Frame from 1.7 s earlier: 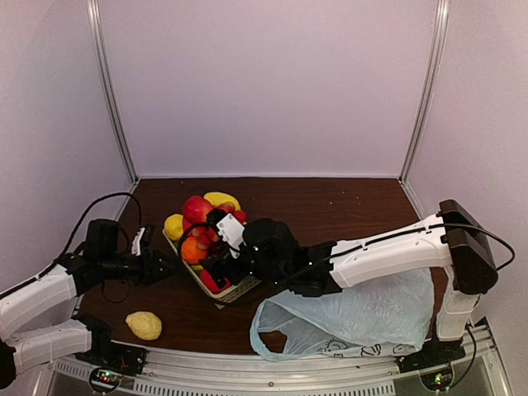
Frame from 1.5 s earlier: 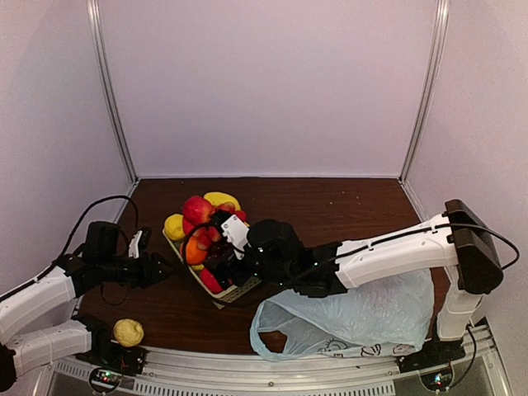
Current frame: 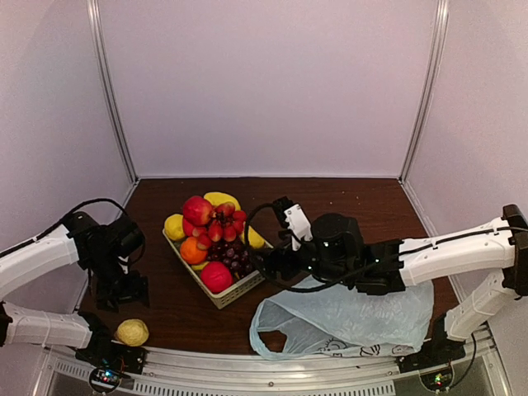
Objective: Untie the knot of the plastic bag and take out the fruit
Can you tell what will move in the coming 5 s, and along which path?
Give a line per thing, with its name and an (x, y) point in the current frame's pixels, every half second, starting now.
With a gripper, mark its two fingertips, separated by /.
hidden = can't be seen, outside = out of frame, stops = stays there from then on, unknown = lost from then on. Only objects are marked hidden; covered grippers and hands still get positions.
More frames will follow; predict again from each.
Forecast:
pale yellow wrinkled lemon: (132, 332) (138, 316) (144, 299) (150, 283) (161, 233) (165, 232) (168, 236) (169, 237) (169, 237) (168, 240) (168, 242)
robot's left gripper: (119, 311)/(149, 306) (118, 330)/(152, 327) (124, 335)/(151, 330) (137, 286)/(162, 277) (154, 235)/(167, 218) (160, 246)/(169, 229) stops
robot's right gripper: (250, 252)/(279, 235) (272, 228)/(300, 215) (279, 226)/(306, 213) (293, 223)/(320, 211) (294, 217)/(323, 208) (294, 212)/(323, 205) (294, 214)/(323, 207) (294, 216)/(324, 209) stops

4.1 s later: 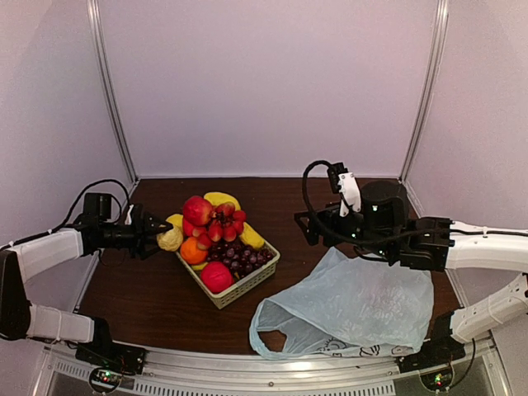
pale yellow wrinkled lemon: (169, 238) (168, 240) (167, 243) (167, 245) (167, 242) (169, 240) (170, 239) (167, 245) (180, 279) (194, 307) (198, 305)
robot's left gripper: (165, 244)/(171, 227) (165, 244)/(172, 227) (164, 246)/(172, 227) (161, 250)/(172, 228) (162, 248)/(171, 228) (164, 246)/(171, 228) (166, 245)/(172, 229) (162, 251)/(173, 228) (162, 252)/(171, 233) (152, 262)/(167, 246) (142, 231)/(160, 230)
robot's right gripper: (295, 216)/(326, 209) (297, 215)/(327, 208) (298, 216)/(329, 209) (299, 219)/(329, 211) (299, 220)/(329, 212) (300, 221)/(330, 213) (301, 220)/(331, 212) (300, 220)/(331, 212) (303, 221)/(333, 213) (303, 224)/(334, 214) (312, 265)/(342, 244)

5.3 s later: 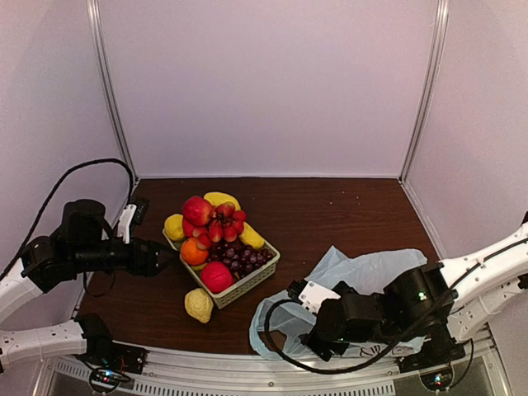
light blue plastic bag: (348, 307) (349, 304) (346, 289) (344, 280) (343, 280) (345, 276) (348, 270) (351, 275) (358, 268) (372, 254) (375, 246)
red apple: hidden hidden hidden hidden (345, 279) hidden hidden hidden hidden (340, 229) (312, 226)
robot's left gripper: (160, 249)/(178, 254) (166, 244)/(185, 251) (218, 220)/(238, 232) (316, 276)/(330, 288) (331, 281)/(342, 289) (346, 274)/(360, 284) (346, 268)/(367, 281) (346, 278)/(363, 290) (345, 261)/(358, 270) (332, 252)/(346, 261) (294, 231)/(306, 236)
robot's right gripper: (300, 336)/(325, 300) (324, 306)/(338, 290) (359, 227)/(359, 227) (355, 228)/(355, 228) (358, 230)/(358, 230) (359, 234)/(369, 235) (371, 231)/(401, 241) (372, 256)/(393, 265) (389, 250)/(389, 250) (400, 236)/(400, 236) (399, 194)/(428, 206)

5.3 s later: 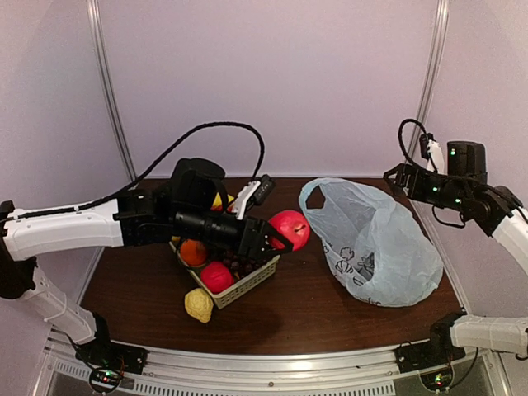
red apple: (289, 231) (277, 234) (272, 235) (280, 229) (295, 218) (310, 208) (277, 224) (256, 235) stops
robot's left gripper: (279, 244)/(290, 248) (263, 248)/(277, 250) (264, 247)/(279, 249) (263, 248)/(277, 250) (261, 248)/(280, 249) (218, 230)/(243, 232) (137, 200)/(161, 196) (105, 206)/(134, 205) (104, 216)/(133, 215) stops
robot's right gripper: (384, 176)/(411, 183) (305, 194)/(328, 205) (266, 216)/(293, 226) (259, 220)/(286, 231) (261, 225)/(283, 234) (302, 199)/(323, 206) (268, 217)/(289, 217) (245, 232)/(265, 229) (241, 233)/(261, 231) (239, 234)/(260, 231) (235, 235)/(264, 231)

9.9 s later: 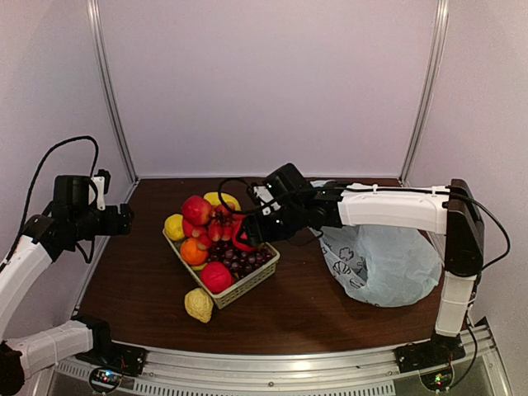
red apple: (246, 237) (247, 237) (249, 237) (250, 237) (251, 237) (251, 236) (251, 236) (241, 236) (230, 236) (221, 244) (214, 252)
robot's right gripper: (237, 239)/(259, 236) (231, 240)/(257, 235) (232, 245)/(261, 239) (235, 244)/(265, 237) (238, 241)/(269, 234) (240, 239)/(270, 232) (243, 239)/(265, 234) (232, 235)/(254, 228) (222, 245)/(243, 229) (216, 260)/(231, 235) (209, 265)/(221, 238)

